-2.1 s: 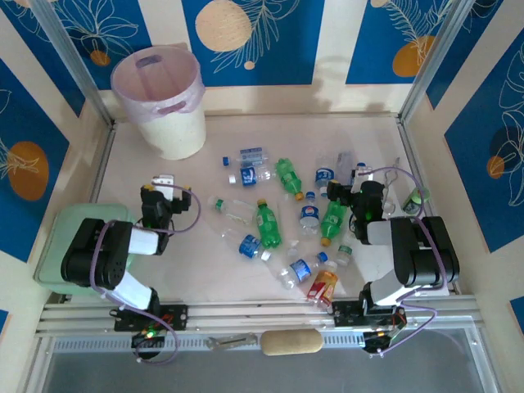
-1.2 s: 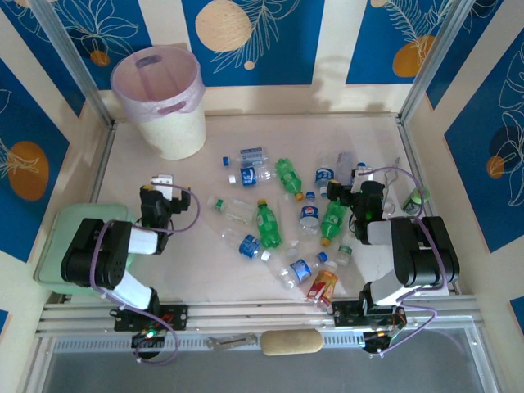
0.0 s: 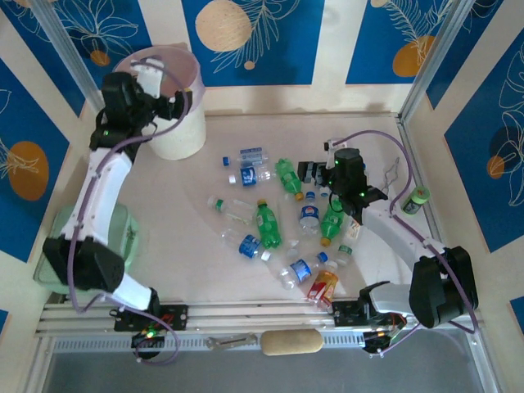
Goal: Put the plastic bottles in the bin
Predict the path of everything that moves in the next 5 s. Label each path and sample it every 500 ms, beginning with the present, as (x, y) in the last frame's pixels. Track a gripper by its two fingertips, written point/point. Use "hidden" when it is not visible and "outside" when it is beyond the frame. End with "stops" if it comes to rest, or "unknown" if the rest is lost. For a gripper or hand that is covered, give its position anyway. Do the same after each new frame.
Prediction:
white bin with pink liner: (161, 102) (161, 102) (161, 102) (161, 104) (162, 105) (158, 108) (174, 116) (186, 120) stops
robot's left gripper: (153, 82)/(186, 91) (176, 88)/(199, 96) (176, 93)/(193, 99) (186, 91)/(192, 93) (191, 89)/(202, 95) (194, 91)/(195, 92) (209, 100)/(210, 100) (205, 105)/(228, 115) (185, 118)/(215, 127) (176, 175)/(204, 177) (185, 190)/(211, 186)
robot's right gripper: (305, 164)/(333, 163) (307, 171)/(335, 170) (306, 177)/(334, 176) (303, 180)/(331, 179) (302, 183)/(329, 182) (304, 181)/(332, 180) (304, 181)/(332, 181) (302, 189)/(328, 188) (280, 213)/(306, 213) (277, 214)/(300, 213) (279, 211)/(297, 211)

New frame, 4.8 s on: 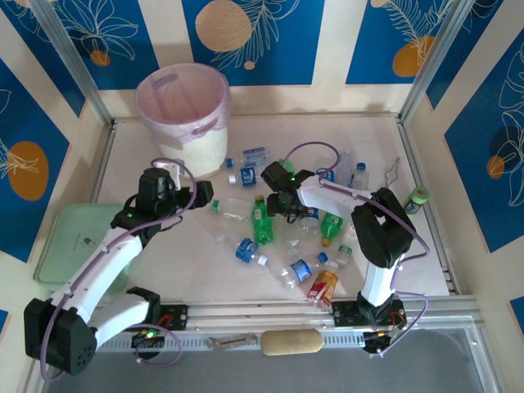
clear square bottle with white cap: (289, 223) (290, 220) (293, 174) (275, 164) (271, 161) (272, 159) (215, 66) hidden hidden hidden hidden
robot's left gripper: (181, 188)/(208, 186) (191, 194)/(215, 189) (231, 179)/(248, 179) (262, 172)/(281, 180) (267, 176)/(281, 182) (265, 170)/(278, 177) (216, 84)/(233, 91) (176, 77)/(193, 82) (182, 102)/(199, 105) (181, 104)/(201, 108) (173, 95)/(201, 98)
robot's right gripper: (277, 211)/(298, 210) (282, 207)/(296, 207) (290, 154)/(303, 159) (273, 143)/(286, 147) (268, 144)/(282, 147) (278, 136)/(302, 146) (309, 142)/(333, 153) (313, 152)/(336, 164) (313, 156)/(337, 167) (313, 156)/(337, 168) (308, 166)/(333, 178)

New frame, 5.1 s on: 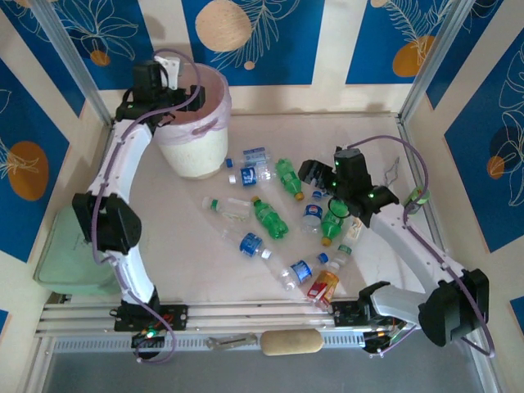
Pepsi bottle with blue cap: (313, 214) (313, 214) (313, 214) (310, 212) (301, 195) (287, 170) (279, 153) (278, 151) (268, 145) (240, 125) (208, 102)
robot's left gripper: (171, 89)/(200, 92) (186, 117)/(208, 116) (204, 163)/(225, 162) (214, 165)/(236, 165) (217, 163)/(239, 162) (257, 168)/(274, 170) (273, 173)/(287, 176) (278, 174)/(287, 175) (272, 171)/(281, 173) (215, 92)/(229, 95) (181, 93)/(196, 95)
robot's right gripper: (307, 169)/(333, 180) (296, 187)/(321, 194) (301, 206)/(325, 209) (301, 208)/(321, 211) (299, 191)/(314, 195) (288, 147)/(302, 151) (274, 147)/(287, 150) (272, 146)/(286, 150) (286, 142)/(308, 153) (306, 153)/(328, 165) (307, 164)/(330, 176)

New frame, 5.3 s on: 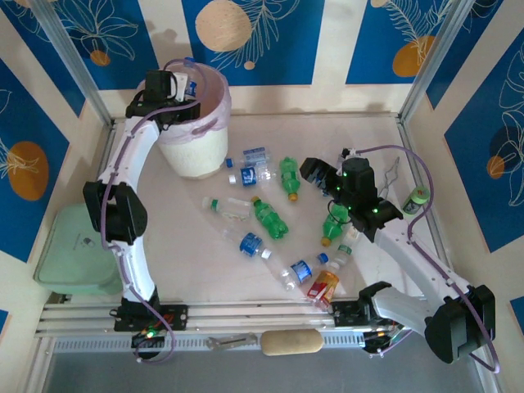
green bottle with yellow cap: (290, 178) (290, 178) (290, 178) (290, 178) (290, 178) (292, 178) (293, 170) (282, 158) (267, 153) (259, 153) (260, 152)
robot's left gripper: (179, 107)/(194, 109) (174, 109)/(197, 112) (171, 105)/(199, 107) (185, 123)/(210, 122) (199, 167)/(220, 163) (199, 164)/(219, 161) (203, 165)/(223, 161) (230, 166)/(253, 167) (256, 169)/(275, 173) (259, 167)/(271, 171) (259, 164)/(270, 167)
robot's right gripper: (307, 164)/(330, 176) (306, 165)/(328, 178) (298, 167)/(323, 178) (283, 160)/(307, 165) (281, 170)/(303, 172) (282, 176)/(302, 177) (284, 173)/(299, 174) (277, 140)/(291, 144) (251, 141)/(265, 144) (248, 143)/(261, 146) (245, 139)/(268, 146)

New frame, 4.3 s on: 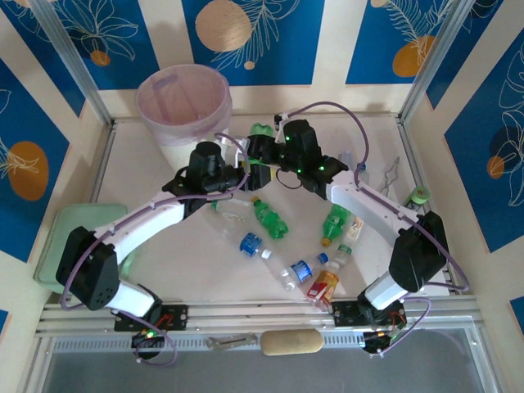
green bottle with yellow cap: (259, 153) (259, 153) (260, 152) (251, 140) (204, 80) (186, 86) hidden hidden hidden hidden hidden
robot's left gripper: (257, 167)/(273, 171) (260, 166)/(271, 170) (260, 164)/(271, 167) (257, 161)/(269, 164) (201, 86)/(216, 88) (183, 107)/(198, 107) (183, 114)/(200, 113) (181, 111)/(203, 110) (170, 83)/(197, 81) (209, 132)/(233, 133) (225, 176)/(247, 173)
robot's right gripper: (248, 142)/(261, 145) (246, 142)/(262, 146) (251, 136)/(274, 143) (286, 127)/(306, 137) (299, 149)/(319, 160) (302, 154)/(323, 167) (302, 155)/(323, 168) (301, 156)/(322, 169) (305, 159)/(328, 172) (314, 157)/(340, 166) (308, 157)/(334, 161)

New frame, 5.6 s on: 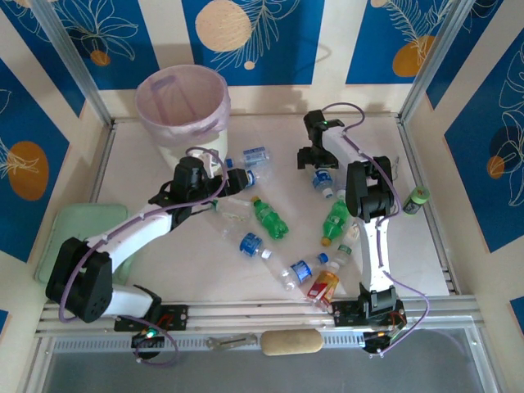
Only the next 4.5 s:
blue-label bottle with white cap: (320, 175) (318, 176) (301, 168) (284, 160) (276, 165) (274, 164) (267, 154) (244, 128) (209, 93) (191, 82)
robot's left gripper: (224, 181)/(246, 176) (226, 181)/(247, 175) (247, 175)/(269, 173) (265, 177)/(285, 179) (268, 176)/(286, 178) (271, 174)/(284, 176) (269, 166)/(282, 169) (253, 132)/(268, 135) (192, 64)/(211, 68) (181, 90)/(199, 93)
robot's right gripper: (306, 168)/(329, 167) (308, 168)/(324, 168) (289, 146)/(304, 149) (273, 145)/(287, 148) (267, 150)/(280, 154) (265, 148)/(280, 153) (281, 139)/(301, 149) (303, 141)/(321, 153) (303, 148)/(322, 161) (304, 150)/(323, 164)

